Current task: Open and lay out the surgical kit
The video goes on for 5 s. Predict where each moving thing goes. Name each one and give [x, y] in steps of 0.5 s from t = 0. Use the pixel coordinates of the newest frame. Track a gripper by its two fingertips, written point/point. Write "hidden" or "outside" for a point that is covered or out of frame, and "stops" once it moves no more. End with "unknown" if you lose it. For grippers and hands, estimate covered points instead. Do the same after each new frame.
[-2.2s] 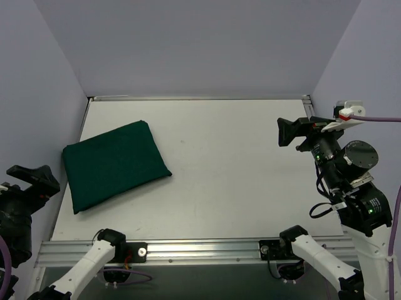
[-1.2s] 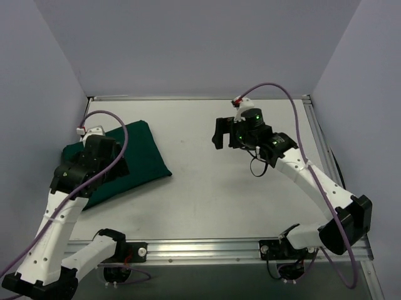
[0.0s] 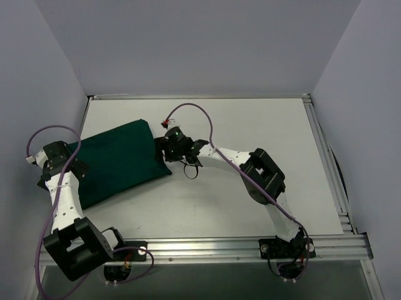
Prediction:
dark green wrap cloth: [114, 165] [114, 165] [115, 165] [123, 161] [157, 155] [190, 150] [201, 147] stops
left gripper: [87, 170]/[39, 184] [87, 172]/[42, 185] [86, 177]/[52, 186] [91, 177]/[78, 186] [119, 171]/[106, 180] [150, 164]/[137, 170] [161, 158]/[148, 164] [163, 154]/[145, 163] [168, 139]/[138, 149] [196, 127]/[173, 140] [234, 131]/[222, 149]
right gripper: [159, 162]/[170, 161] [155, 162]/[166, 161] [158, 162]/[164, 162] [165, 160]/[171, 160] [198, 158]/[203, 158] [230, 159]/[235, 159] [241, 157]/[246, 157] [240, 154]/[248, 155] [244, 139]/[257, 141] [270, 134]/[284, 139] [294, 142]/[308, 150]

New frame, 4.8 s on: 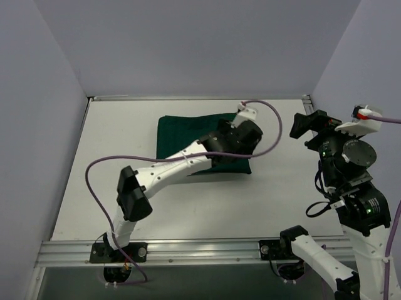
dark green wrap cloth: [202, 146] [202, 146] [202, 146] [202, 146] [202, 146] [187, 139] [171, 146] [166, 148] [168, 148] stops
left gripper: [222, 122]/[212, 141] [252, 144]/[239, 162] [256, 148]/[239, 164] [254, 152]/[241, 164] [243, 153]/[238, 158] [163, 127]/[160, 128] [105, 131]/[102, 131] [93, 129]/[90, 129] [99, 124]/[96, 124] [99, 127]/[96, 127] [101, 120]/[98, 120]
right gripper: [293, 137]/[307, 146] [296, 148]/[311, 157] [295, 152]/[310, 160] [295, 153]/[310, 161] [296, 154]/[311, 162] [292, 153]/[307, 161] [275, 155]/[290, 160] [265, 159]/[281, 161] [264, 160]/[279, 162] stops

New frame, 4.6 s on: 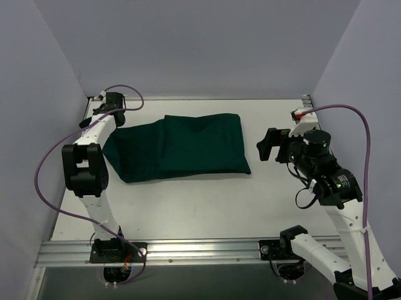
dark green wrap cloth: [170, 148] [171, 147] [182, 146] [179, 146] [170, 147] [162, 150] [157, 151] stops
left gripper: [99, 127]/[96, 127] [102, 117]/[99, 117] [138, 125]/[135, 125] [123, 129]/[119, 129] [96, 130]/[91, 130] [78, 132]/[66, 132] [97, 138]/[54, 139] [112, 167]/[71, 171] [114, 170]/[76, 174] stops
right gripper: [263, 161]/[279, 162] [261, 160]/[277, 161] [261, 160]/[277, 161] [260, 160]/[276, 160] [256, 159]/[272, 159] [248, 160]/[264, 159] [215, 167]/[230, 160] [174, 179]/[189, 151] [164, 178]/[175, 157] [163, 174]/[170, 162] [163, 171]/[169, 161]

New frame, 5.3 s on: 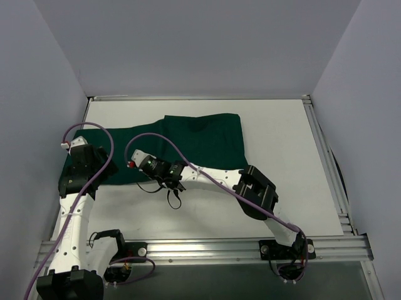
dark green wrap cloth: [157, 151] [157, 151] [157, 151] [157, 151] [157, 151] [161, 150] [179, 147] [190, 150] [183, 150] [177, 150] [189, 149]
right gripper: [165, 166]/[168, 161] [165, 164]/[168, 158] [165, 163]/[168, 158] [164, 162]/[167, 159] [169, 157]/[171, 154] [205, 139]/[208, 137] [280, 135]/[283, 134] [302, 133]/[305, 132] [284, 126]/[287, 125] [269, 126]/[272, 125] [315, 127]/[318, 127]

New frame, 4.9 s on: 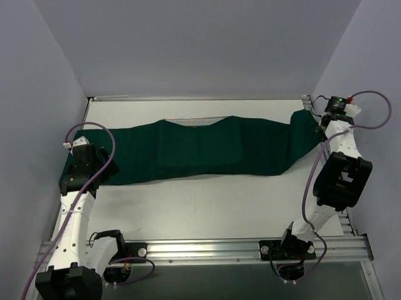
dark green wrap cloth: [190, 149] [186, 147] [179, 147] [179, 147] [179, 147] [177, 149] [168, 149] [166, 150] [186, 145] [198, 150] [198, 151]
right gripper: [318, 131]/[321, 131] [293, 99]/[295, 98] [270, 103]/[272, 101] [281, 109]/[283, 107] [293, 115]/[294, 113] [298, 115]/[299, 113] [212, 113]/[214, 111] [224, 132]/[227, 131] [286, 119]/[289, 118] [313, 126]/[316, 126] [290, 119]/[307, 133]

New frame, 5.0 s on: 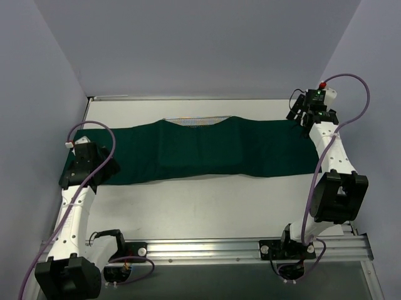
left gripper: [119, 169]/[81, 175] [117, 147]/[91, 162] [126, 141]/[102, 157] [128, 146]/[105, 161] [128, 151]/[105, 167] [124, 150]/[100, 167] [121, 128]/[99, 148] [143, 113]/[122, 133] [152, 114]/[132, 131] [155, 115]/[135, 131] [154, 119]/[138, 132]
right gripper: [288, 119]/[306, 134] [283, 124]/[300, 139] [281, 134]/[296, 146] [285, 143]/[299, 153] [298, 152]/[312, 163] [308, 161]/[322, 172] [299, 137]/[314, 154] [270, 137]/[290, 151] [249, 150]/[268, 156] [245, 151]/[263, 156] [242, 152]/[261, 156]

